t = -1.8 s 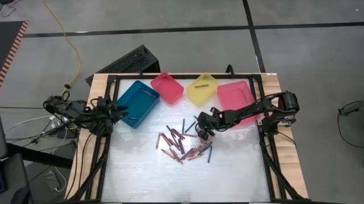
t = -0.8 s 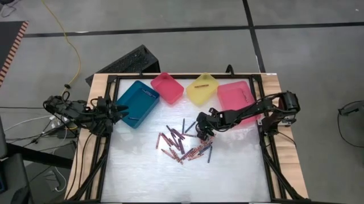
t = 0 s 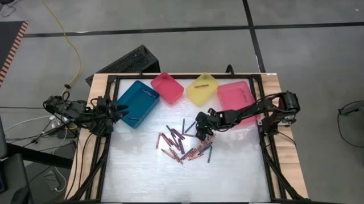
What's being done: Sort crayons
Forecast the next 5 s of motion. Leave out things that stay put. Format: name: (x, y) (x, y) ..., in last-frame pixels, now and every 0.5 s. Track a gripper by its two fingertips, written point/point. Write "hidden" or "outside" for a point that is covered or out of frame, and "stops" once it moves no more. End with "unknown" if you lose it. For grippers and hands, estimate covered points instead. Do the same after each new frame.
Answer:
blue crayon: (201, 124) (201, 124) (202, 123) hidden hidden hidden hidden hidden (145, 96) (143, 103) (144, 103)
robot's right gripper: (196, 127)/(199, 122) (196, 127)/(199, 122) (199, 125)/(202, 121) (202, 119)/(205, 114) (204, 122)/(207, 118) (204, 121)/(204, 120) (177, 111)/(177, 111) (157, 100)/(157, 100) (145, 93)/(146, 92) (145, 93)/(146, 89) (148, 105)/(148, 99)

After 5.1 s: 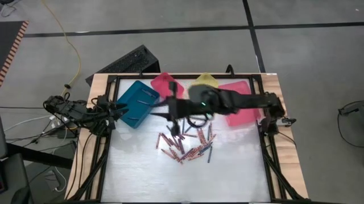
robot's left gripper: (128, 105)/(129, 109) (128, 107)/(129, 111) (128, 107)/(129, 111) (128, 107)/(129, 112) (128, 108)/(129, 113) (128, 108)/(129, 112) (128, 108)/(129, 112) (123, 98)/(126, 101) (126, 99)/(127, 104) (119, 117)/(115, 124) (122, 110)/(120, 115)
robot's right gripper: (152, 110)/(152, 105) (178, 113)/(178, 107) (193, 113)/(193, 107) (196, 121)/(197, 117) (190, 125)/(191, 120) (185, 129)/(186, 125) (179, 132)/(180, 128) (179, 130)/(179, 125) (189, 125)/(189, 120) (192, 125)/(192, 121) (200, 121)/(200, 116)

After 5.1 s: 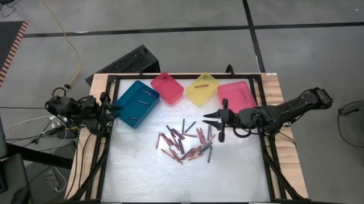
blue crayon: (209, 133) (209, 133) (209, 133) (209, 133) (209, 133) hidden hidden hidden hidden (165, 105) (152, 100)
robot's right gripper: (203, 120)/(204, 116) (210, 124)/(212, 121) (210, 125)/(212, 123) (208, 129)/(211, 128) (205, 132)/(208, 130) (209, 137)/(212, 135) (211, 135)/(212, 134) (208, 132)/(208, 132) (185, 115)/(185, 115) (167, 105)/(167, 105) (155, 101)/(155, 101)

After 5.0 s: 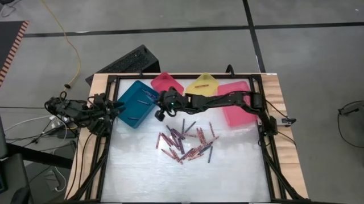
blue crayon: (152, 100) (145, 98) (144, 92) (147, 98) (147, 94) stops
robot's right gripper: (155, 101)/(155, 101) (147, 98)/(147, 98) (145, 92)/(146, 91) (147, 94)/(148, 91) (166, 103)/(168, 99) (194, 108)/(196, 104) (216, 120)/(218, 116) (211, 129)/(214, 126) (212, 128)/(215, 125) (210, 128)/(215, 124) (211, 131)/(214, 128)

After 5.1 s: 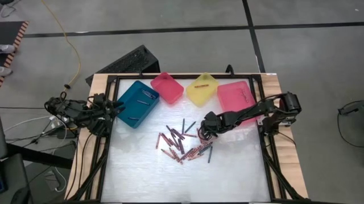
robot's right gripper: (211, 130)/(214, 128) (211, 129)/(211, 129) (205, 124)/(205, 124) (224, 105)/(224, 105) (236, 99)/(236, 99) (242, 99)/(243, 99) (238, 99)/(240, 98) (228, 100)/(232, 98) (215, 125)/(215, 121) (215, 141)/(214, 136) (216, 141)/(215, 137)

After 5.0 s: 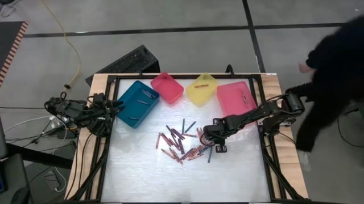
red-orange crayon: (213, 141) hidden hidden hidden hidden hidden hidden (240, 96) stops
red crayon: (203, 135) (200, 125) (200, 125) (200, 125) (200, 125) (200, 125) (200, 125) (200, 125) hidden hidden (196, 117)
robot's right gripper: (216, 141)/(215, 137) (215, 139)/(215, 139) (214, 123)/(214, 123) (242, 98)/(242, 98) (242, 99)/(243, 99) (239, 96)/(240, 96) (222, 102)/(225, 100) (202, 116)/(203, 114) (199, 124)/(200, 122) (200, 124)/(200, 124) (196, 121)/(196, 121)

